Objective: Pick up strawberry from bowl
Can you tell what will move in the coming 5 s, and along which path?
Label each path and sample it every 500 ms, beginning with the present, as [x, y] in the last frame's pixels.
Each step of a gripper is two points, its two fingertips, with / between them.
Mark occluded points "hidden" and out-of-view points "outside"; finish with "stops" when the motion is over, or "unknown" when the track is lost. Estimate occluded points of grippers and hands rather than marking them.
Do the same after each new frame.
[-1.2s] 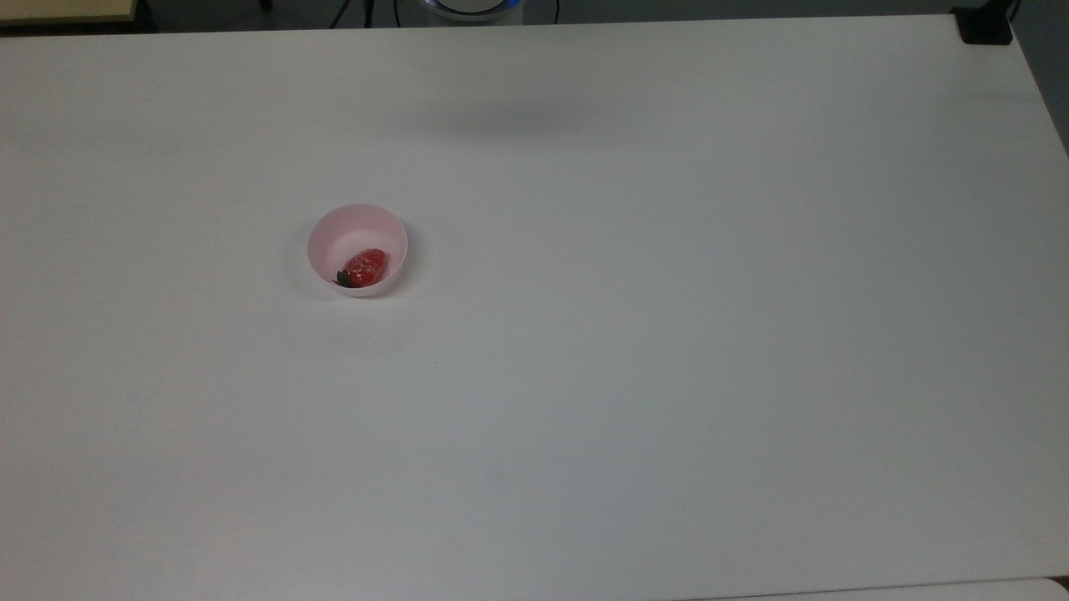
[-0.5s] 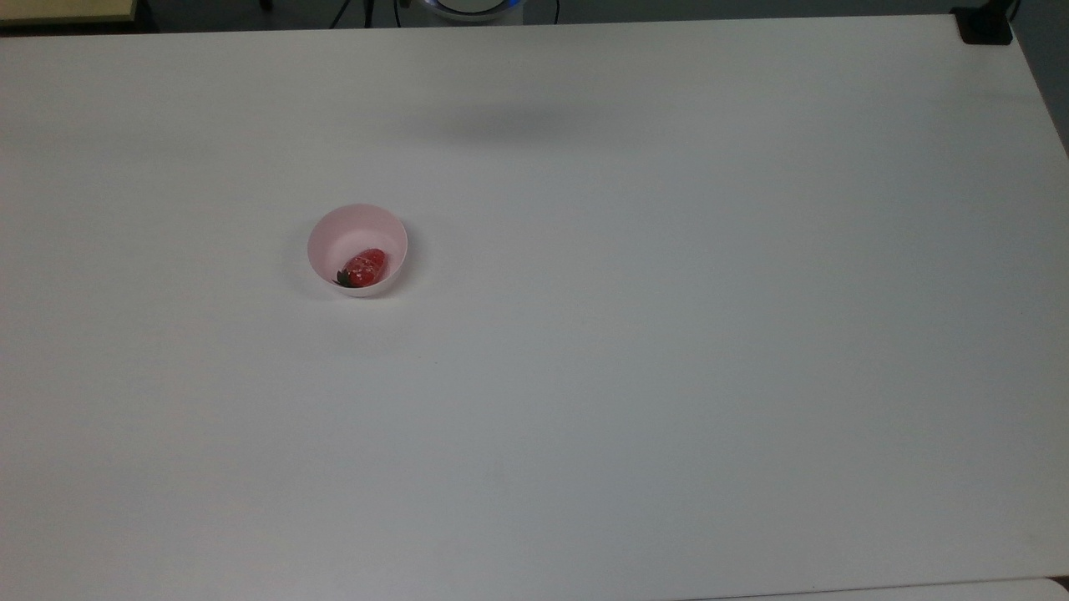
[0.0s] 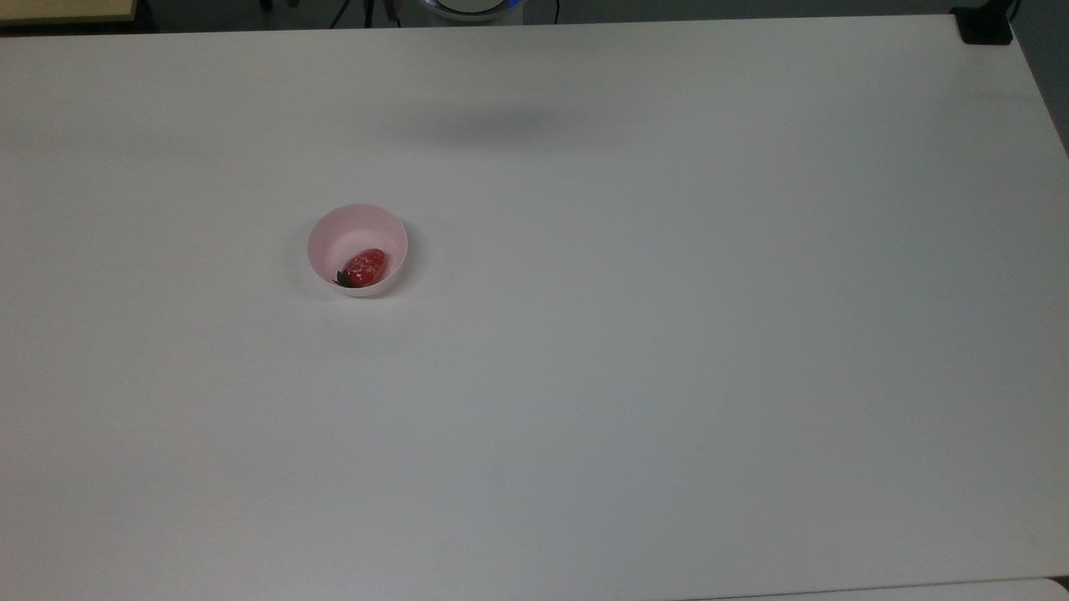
red toy strawberry: [362, 269] [362, 269] [362, 269] [362, 269] [362, 269] [362, 269] [361, 273] [359, 276] [330, 245] [242, 190] [169, 191]
gripper: outside outside/[352, 13] [246, 70]/[326, 86] [294, 183]/[344, 195] [321, 241]/[375, 255] [336, 249]/[381, 261] [341, 273]/[385, 285] [352, 280]/[385, 288] [337, 243]/[367, 249] [228, 180]/[259, 184] [144, 198]/[177, 199]

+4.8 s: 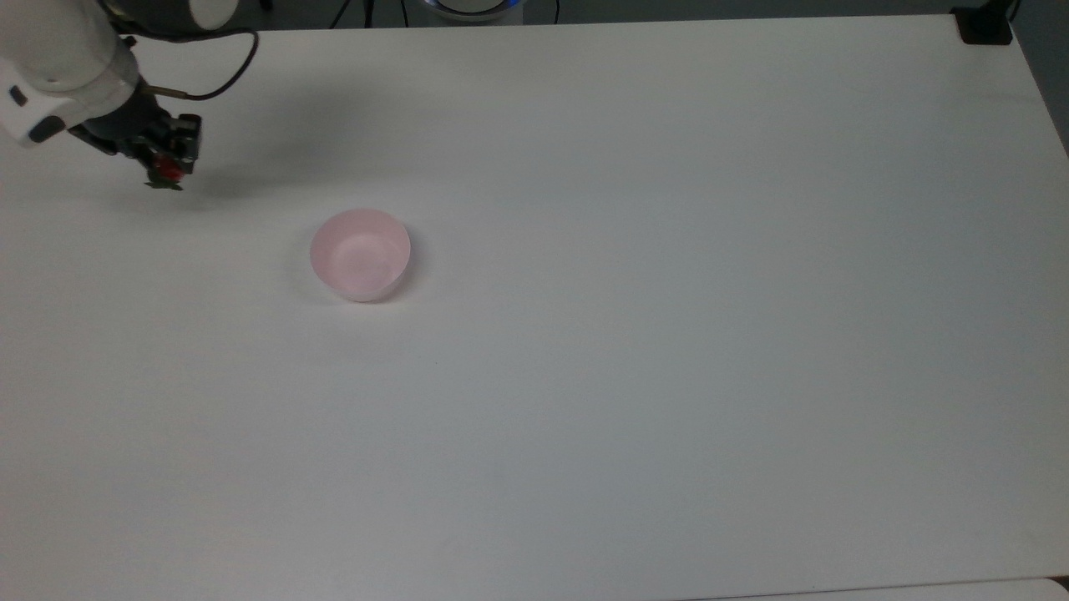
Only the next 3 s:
red toy strawberry: [167, 170] [170, 217] stops
gripper: [157, 173]/[189, 174] [162, 229]/[196, 229] [107, 201]/[183, 206] [161, 73]/[243, 93] outside/[360, 2] [268, 19]/[363, 21] [288, 23]/[382, 25]

